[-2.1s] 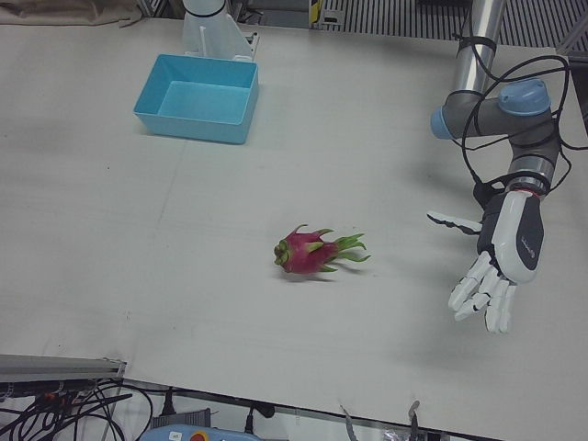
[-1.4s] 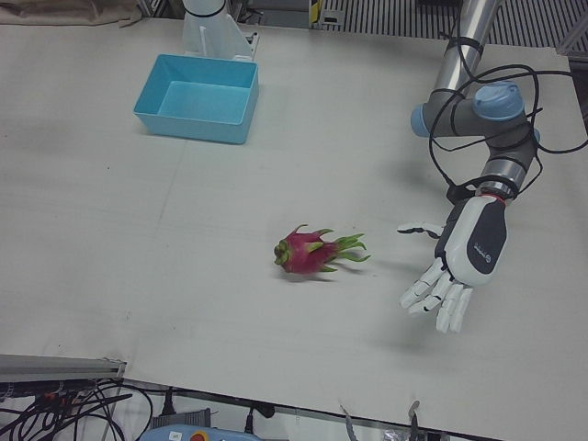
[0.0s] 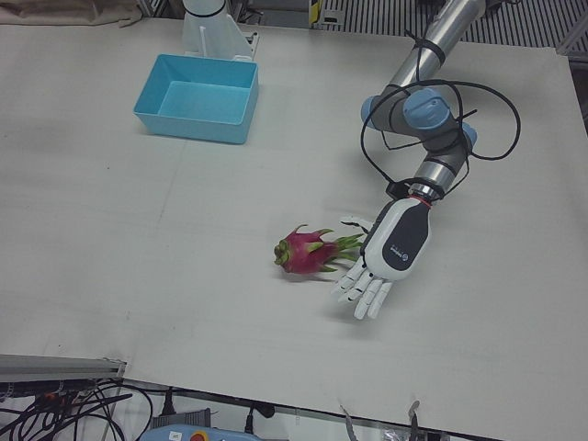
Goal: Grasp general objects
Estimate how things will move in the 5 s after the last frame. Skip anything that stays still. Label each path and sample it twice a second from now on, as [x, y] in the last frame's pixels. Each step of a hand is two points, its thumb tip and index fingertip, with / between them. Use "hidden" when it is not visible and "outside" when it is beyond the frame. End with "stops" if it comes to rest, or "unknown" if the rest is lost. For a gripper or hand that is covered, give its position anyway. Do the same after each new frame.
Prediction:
pink dragon fruit: [314, 252] [314, 252] [314, 252] [311, 251] [297, 244] [283, 236] [272, 231] [267, 231] [263, 231] [265, 236] [266, 236]
white five-fingered robot hand: [341, 220]/[333, 292] [333, 223]/[325, 287] [325, 226]/[317, 281] [316, 228]/[309, 275] [306, 225]/[302, 265] [297, 221]/[295, 255] [286, 216]/[287, 244] [275, 210]/[279, 229] [267, 204]/[270, 223] [279, 196]/[257, 264] [268, 199]/[246, 274]

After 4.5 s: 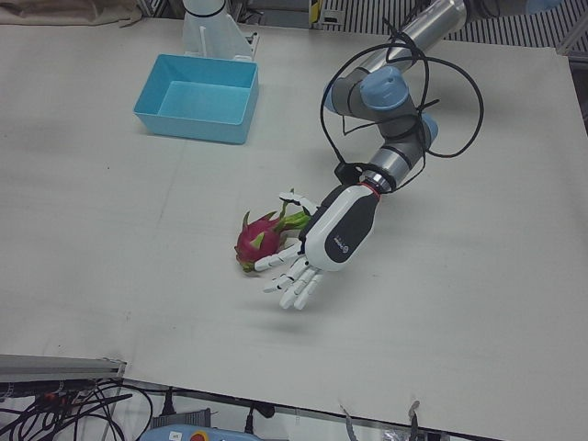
pink dragon fruit: [266, 236] [266, 236] [266, 236] [266, 236] [266, 236] [267, 235] [270, 231] [261, 222] [237, 203] [213, 179] [196, 131]
white five-fingered robot hand: [280, 196]/[256, 267] [267, 199]/[245, 274] [255, 202]/[234, 281] [254, 205]/[234, 280] [258, 208]/[236, 278] [260, 210]/[241, 273] [261, 209]/[248, 263] [255, 201]/[236, 249] [236, 179]/[203, 225] [219, 155]/[171, 197] [207, 108]/[155, 142]

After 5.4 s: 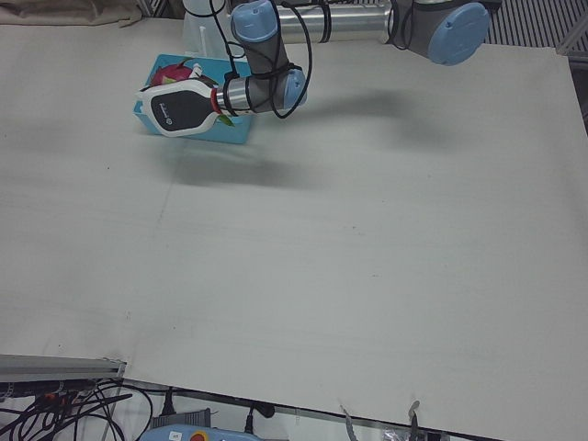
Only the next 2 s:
pink dragon fruit: [181, 89] [189, 93] [198, 97] stops
white five-fingered robot hand: [196, 67]/[141, 94] [201, 61]/[146, 85] [206, 54]/[150, 76] [211, 63]/[157, 90] [214, 75]/[163, 108]

